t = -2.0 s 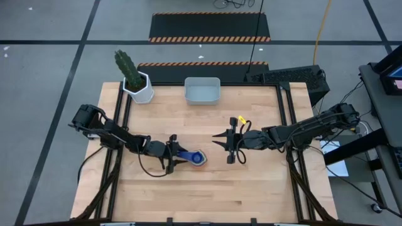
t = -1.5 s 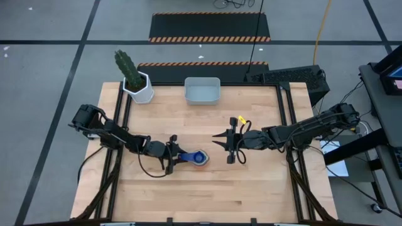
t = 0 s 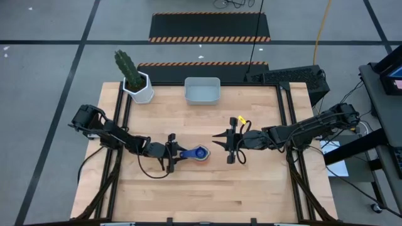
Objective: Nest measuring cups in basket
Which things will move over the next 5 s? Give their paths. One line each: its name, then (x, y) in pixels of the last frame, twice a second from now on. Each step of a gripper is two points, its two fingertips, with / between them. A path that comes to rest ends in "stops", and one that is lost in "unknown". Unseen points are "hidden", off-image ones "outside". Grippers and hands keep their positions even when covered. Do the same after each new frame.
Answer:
stack of colorful measuring cups: (197, 153) (197, 153) (197, 153) (197, 153) (197, 153) (197, 152) (198, 150) (200, 143) (202, 129) (204, 111) (205, 92)
robot's left gripper: (188, 152)/(188, 158) (188, 150)/(188, 159) (189, 150)/(189, 158) (190, 152)/(190, 160) (190, 153)/(190, 159) (191, 151)/(191, 157) (192, 150)/(192, 155) (193, 144)/(193, 149) (194, 128)/(194, 134) (199, 112)/(199, 117) (197, 91)/(198, 97)
robot's right gripper: (212, 140)/(212, 136) (212, 140)/(212, 136) (212, 140)/(212, 136) (212, 140)/(212, 136) (212, 140)/(212, 136) (212, 140)/(212, 136) (213, 140)/(213, 136) (215, 138)/(215, 134) (222, 136)/(223, 132) (224, 132)/(225, 128) (225, 129)/(226, 126)

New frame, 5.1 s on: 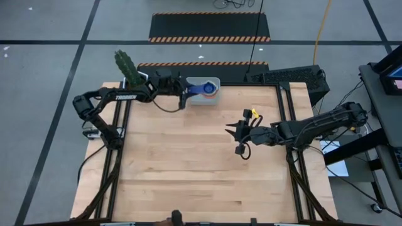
robot's left gripper: (198, 89)/(198, 94) (198, 80)/(199, 85) (199, 83)/(200, 88) (202, 83)/(202, 88) (200, 86)/(200, 90) (198, 87)/(199, 91) (199, 87)/(199, 92) (198, 85)/(199, 92) (197, 82)/(198, 91) (196, 83)/(198, 92) (190, 106)/(190, 111)
robot's right gripper: (225, 129)/(226, 125) (226, 128)/(227, 124) (226, 125)/(227, 122) (227, 123)/(228, 119) (231, 121)/(232, 117) stops

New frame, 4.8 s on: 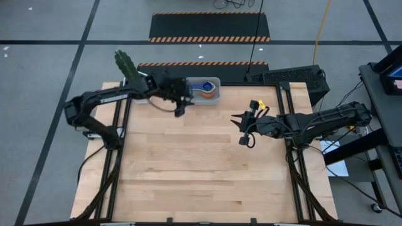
robot's left gripper: (194, 97)/(195, 103) (178, 115)/(179, 119) (168, 123)/(168, 127) (164, 126)/(165, 129) (165, 130)/(165, 134) (165, 131)/(165, 135) (165, 135)/(165, 139) stops
robot's right gripper: (231, 120)/(232, 116) (230, 121)/(230, 120) (228, 124)/(228, 123) (230, 129)/(230, 129) (234, 140)/(234, 140) (242, 142)/(242, 142) (246, 140)/(246, 140) (250, 138)/(250, 138) stops

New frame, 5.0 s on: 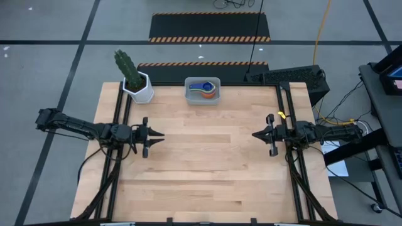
robot's left gripper: (165, 136)/(165, 140) (164, 136)/(164, 139) (162, 136)/(161, 140) (160, 133)/(160, 137) (158, 129)/(158, 133) stops

